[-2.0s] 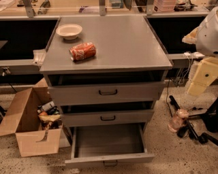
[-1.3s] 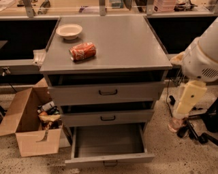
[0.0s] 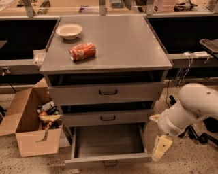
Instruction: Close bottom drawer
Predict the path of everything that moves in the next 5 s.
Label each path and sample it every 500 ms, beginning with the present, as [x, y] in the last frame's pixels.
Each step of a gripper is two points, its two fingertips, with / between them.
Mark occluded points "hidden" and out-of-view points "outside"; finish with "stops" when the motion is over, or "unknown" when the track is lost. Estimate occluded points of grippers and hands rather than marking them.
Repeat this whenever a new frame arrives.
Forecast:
robot gripper with yellow fingers: [150, 118]/[155, 159] [145, 128]/[150, 166] [140, 139]/[144, 168] [136, 152]/[137, 168] [133, 164]/[133, 171] [131, 173]/[132, 173] [130, 173]/[131, 173] [131, 170]/[132, 171] [133, 165]/[133, 167] [131, 162]/[132, 164] [131, 161]/[132, 163]

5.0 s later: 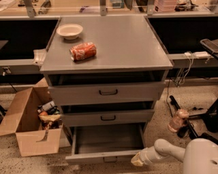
grey drawer with black handle: [109, 144] [109, 143] [109, 142] [109, 141] [109, 140] [109, 140] [109, 139] [109, 138] [108, 136] stops
robot gripper with yellow fingers: [131, 161]/[132, 163] [130, 159]/[131, 161] [129, 157]/[129, 159] [128, 156]/[128, 158] [128, 155]/[128, 157] [127, 154]/[128, 156] [127, 154]/[128, 156] [130, 150]/[127, 163] [131, 146]/[128, 165] [130, 147]/[127, 159] [128, 148]/[129, 150]

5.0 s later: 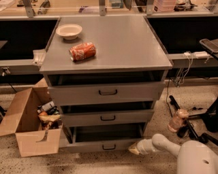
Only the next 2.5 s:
grey drawer with black handle: [108, 136] [108, 134] [108, 132] [108, 130] [108, 129] [107, 128]
robot gripper with yellow fingers: [128, 148]/[129, 150] [129, 145]/[129, 146] [130, 141]/[130, 142] [130, 138]/[130, 140] [129, 136]/[130, 138] [130, 134]/[130, 136]

